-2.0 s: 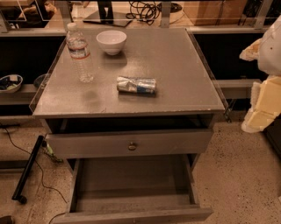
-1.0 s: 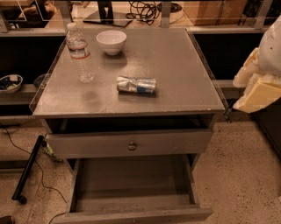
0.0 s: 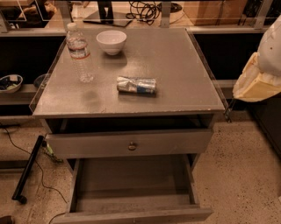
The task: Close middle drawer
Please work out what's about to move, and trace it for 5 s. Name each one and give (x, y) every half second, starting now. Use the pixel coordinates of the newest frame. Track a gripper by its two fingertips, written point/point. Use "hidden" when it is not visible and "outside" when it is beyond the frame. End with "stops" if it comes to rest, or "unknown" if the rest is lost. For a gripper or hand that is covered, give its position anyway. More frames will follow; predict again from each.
robot gripper: (235, 97)/(234, 92) (237, 104)/(235, 100) (238, 111)/(237, 107) (237, 131)/(236, 127) (238, 141)/(238, 137) (241, 151)/(240, 146) (244, 168)/(242, 164) (243, 173)/(242, 169) (243, 179)/(242, 175) (238, 198)/(237, 193) (230, 217)/(229, 213)

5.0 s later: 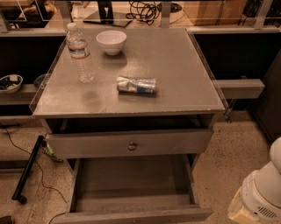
robot gripper: (230, 217)/(229, 213) (228, 219)/(227, 216) (223, 222)/(221, 222) (210, 222)/(209, 222) (207, 222)/(205, 222) (202, 222)/(201, 222) (192, 222)/(191, 222) (194, 222)/(193, 222) (191, 222)/(190, 222) (186, 222)/(185, 222) (181, 222)/(180, 222)

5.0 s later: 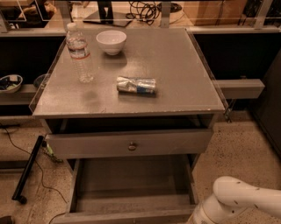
robot gripper: (181, 222)/(180, 222) (179, 222)/(177, 222) (179, 222)/(178, 222) (187, 222)/(185, 222) (190, 222)/(188, 222) (185, 222)/(184, 222) (181, 222)/(180, 222) (178, 222)/(177, 222) (176, 222)/(175, 222) stops

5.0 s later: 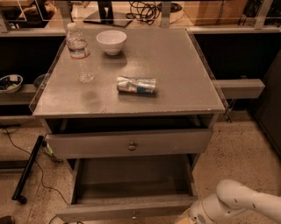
grey wooden drawer with knob: (133, 185) (133, 185) (133, 185) (133, 185) (133, 185) (133, 184) (133, 184) (132, 183) (132, 180) stops
robot gripper: (174, 222)/(173, 221) (187, 222)/(186, 222) (192, 222)/(191, 222) (186, 222)/(185, 220) (183, 217)/(182, 213) (182, 215)/(181, 212) (182, 214)/(181, 211) (178, 213)/(177, 210) (173, 207)/(173, 203) (173, 206)/(172, 203) (170, 206)/(169, 203)

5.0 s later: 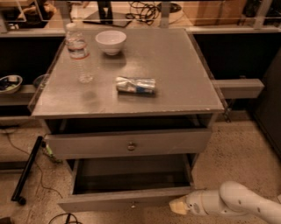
grey wooden drawer with knob: (132, 179) (132, 179) (132, 178) (132, 177) (132, 177) (132, 176) (132, 176) (132, 175) (132, 175) (132, 174) (132, 171)
robot gripper: (170, 206)/(169, 203) (169, 204)/(168, 201) (168, 202)/(167, 199) (167, 201)/(166, 198) (166, 200)/(165, 197) (165, 200)/(164, 197) (164, 198)/(163, 195) (163, 197)/(162, 193) (163, 196)/(162, 193) (160, 193)/(159, 190) (158, 188)/(157, 185)

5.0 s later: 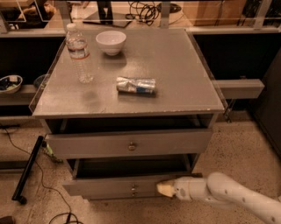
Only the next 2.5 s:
grey wooden drawer with knob: (132, 171) (132, 168) (133, 166) stops
robot gripper: (158, 188)/(157, 185) (155, 183)/(154, 180) (151, 179)/(151, 176) (148, 175)/(147, 172) stops

